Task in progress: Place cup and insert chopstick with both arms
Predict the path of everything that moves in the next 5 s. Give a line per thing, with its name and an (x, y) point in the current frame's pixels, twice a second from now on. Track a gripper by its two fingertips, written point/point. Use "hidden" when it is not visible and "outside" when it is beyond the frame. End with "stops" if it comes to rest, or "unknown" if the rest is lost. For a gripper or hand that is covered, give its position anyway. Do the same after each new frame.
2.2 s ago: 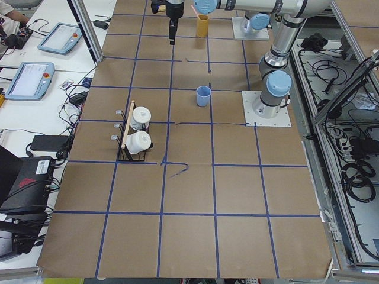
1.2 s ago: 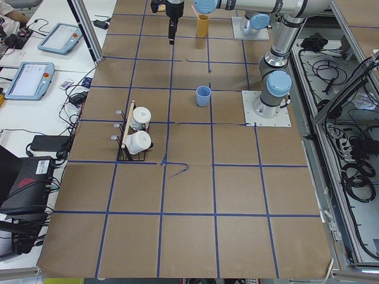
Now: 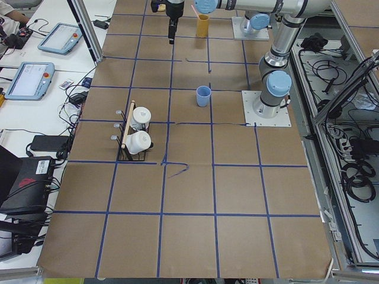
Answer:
light blue cup: (203, 96) (203, 96) (203, 96) (203, 96) (203, 96) (203, 96) (203, 96) (202, 93) (201, 87) (199, 80) (195, 66)
robot's left gripper: (172, 44)/(174, 33) (173, 45)/(175, 34) (178, 59)/(181, 47) (190, 86)/(191, 73) (198, 94)/(199, 81) (200, 97)/(202, 85) (203, 103)/(204, 90) (204, 106)/(205, 94) (204, 102)/(204, 96) (202, 93)/(202, 92) (198, 67)/(197, 67)
robot's right gripper: outside outside outside outside (190, 6)/outside (194, 11)/(194, 5) (196, 11)/(196, 6) (195, 10)/(195, 7) (194, 10)/(194, 7) (194, 9)/(194, 8) (193, 5)/(193, 4)

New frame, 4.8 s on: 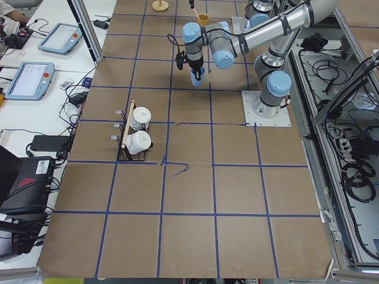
light blue cup: (198, 76) (193, 57) (190, 55) (189, 55) (191, 55) stops
pink chopstick: (198, 17) hidden hidden hidden hidden hidden hidden hidden hidden hidden (191, 35)
robot's left gripper: (199, 80)/(199, 80) (194, 58)/(194, 58) (191, 55)/(191, 54) (193, 57)/(193, 56) (194, 57)/(194, 57) (195, 58)/(195, 56) (192, 55)/(188, 46) (182, 57)/(182, 45) (177, 55)/(179, 43) (175, 49)/(177, 37) (174, 48)/(176, 36)
robot's right gripper: (194, 8)/(194, 7) (193, 0)/outside outside outside outside outside outside outside (184, 3)/(185, 2) (188, 15)/(189, 14) (189, 19)/(189, 18)

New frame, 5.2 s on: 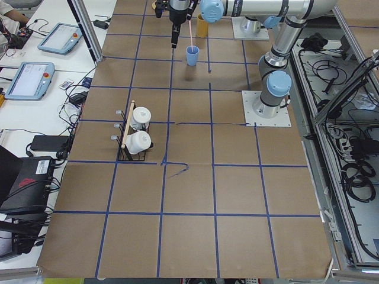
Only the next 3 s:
pink chopstick: (191, 35) (188, 46) stops
robot's right gripper: (189, 20)/(190, 19) (186, 18)/(190, 12) (183, 4)/outside outside outside outside outside

